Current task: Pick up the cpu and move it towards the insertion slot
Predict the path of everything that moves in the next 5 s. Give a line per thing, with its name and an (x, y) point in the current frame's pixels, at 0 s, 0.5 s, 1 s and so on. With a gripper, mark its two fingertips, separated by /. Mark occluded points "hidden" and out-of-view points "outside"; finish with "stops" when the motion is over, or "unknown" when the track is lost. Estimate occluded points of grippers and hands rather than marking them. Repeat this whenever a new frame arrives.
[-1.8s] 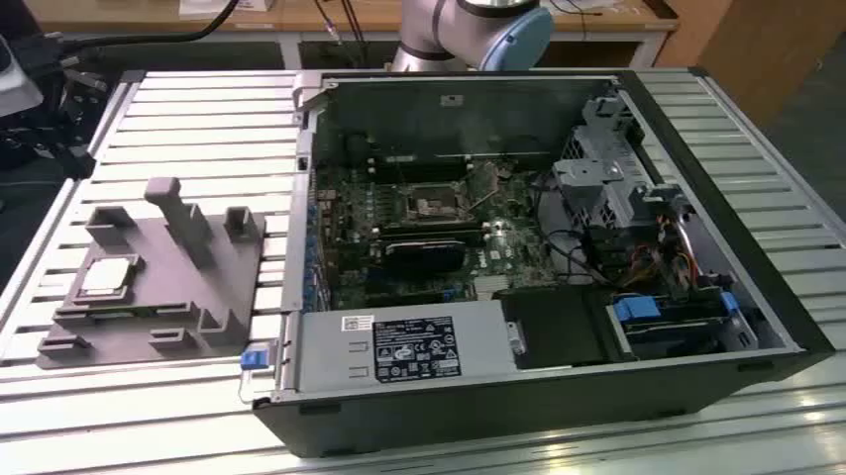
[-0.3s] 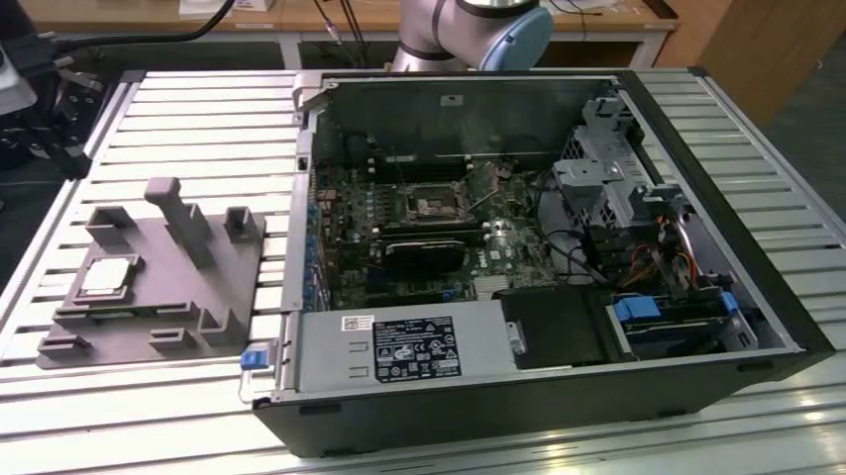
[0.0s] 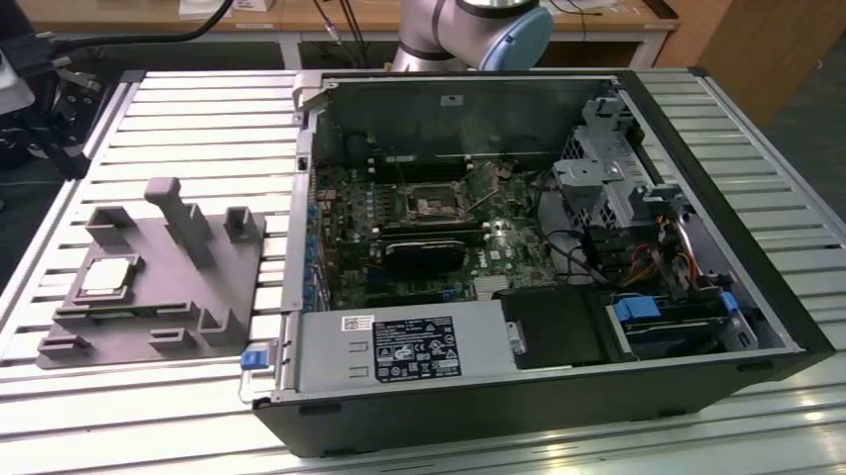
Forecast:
gripper: (81, 172)/(80, 172) (78, 172)/(78, 173) (76, 173)/(75, 173) (73, 173)/(72, 173) (70, 173)/(70, 173) (67, 173)/(66, 173) (64, 173)/(63, 173) (59, 174)/(58, 174) (50, 175)/(50, 176) (45, 178)/(44, 178) (45, 181)/(44, 181)

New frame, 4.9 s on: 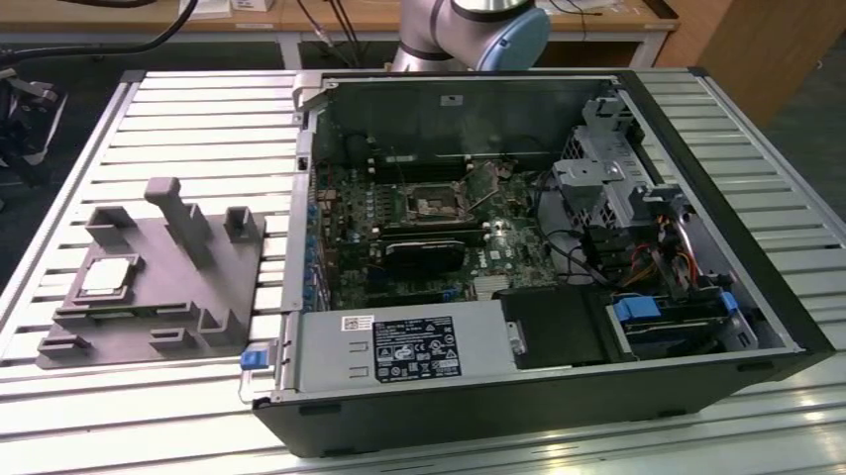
gripper: (44, 180)/(44, 180) (47, 184)/(46, 184) (50, 189)/(50, 189) (57, 191)/(49, 192) (70, 193)/(39, 195) (81, 194)/(30, 197) (90, 195)/(23, 198) (92, 197)/(25, 201) (93, 199)/(26, 203) stops

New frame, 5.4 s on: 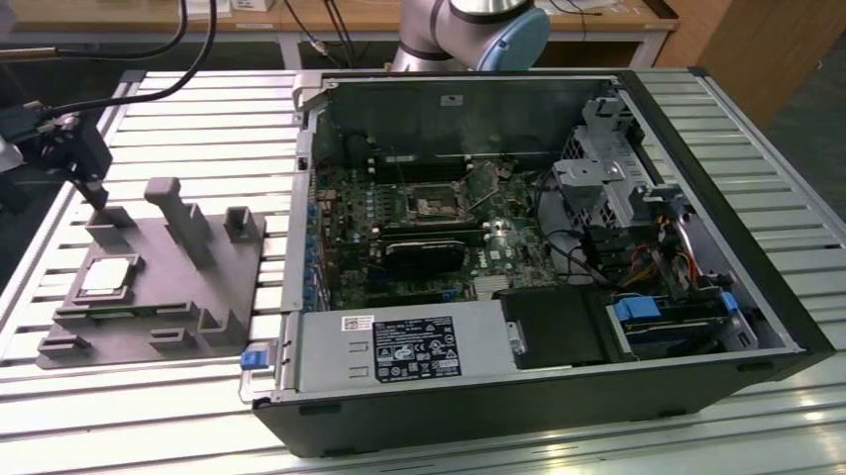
gripper: (100, 204)/(27, 208) (102, 206)/(30, 210) (104, 210)/(33, 214) (106, 214)/(35, 218) (108, 218)/(38, 222) (110, 221)/(41, 226) (112, 224)/(43, 229) (114, 228)/(46, 232) (116, 230)/(48, 234) stops

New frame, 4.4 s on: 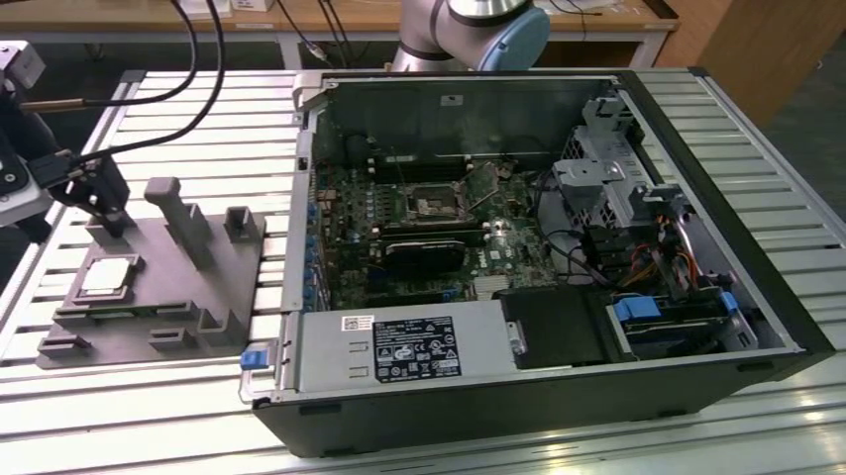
gripper: (118, 232)/(50, 236) (120, 234)/(52, 238) (121, 236)/(54, 241) (123, 238)/(56, 243) (125, 240)/(59, 245) (126, 242)/(61, 247) (128, 244)/(63, 249) (130, 248)/(65, 252) (132, 253)/(68, 257) stops

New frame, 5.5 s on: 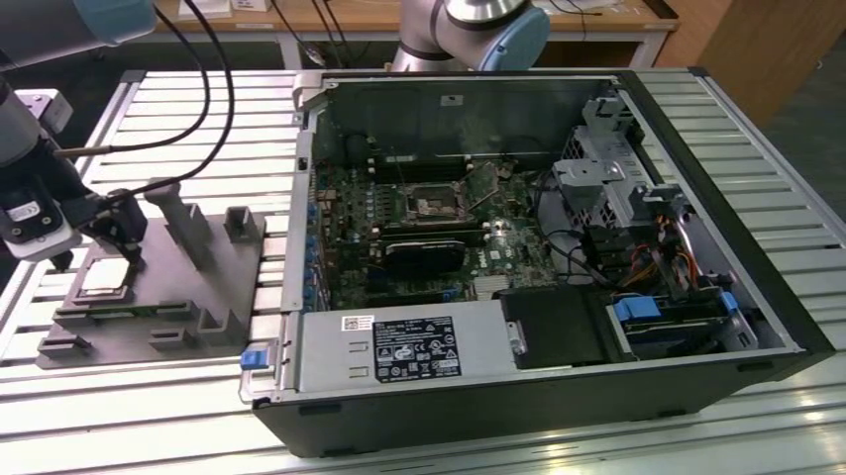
gripper: (135, 259)/(72, 263) (136, 260)/(73, 265) (137, 262)/(74, 266) (138, 264)/(76, 268) (139, 266)/(77, 270) (140, 268)/(79, 272) (142, 269)/(81, 274) stops

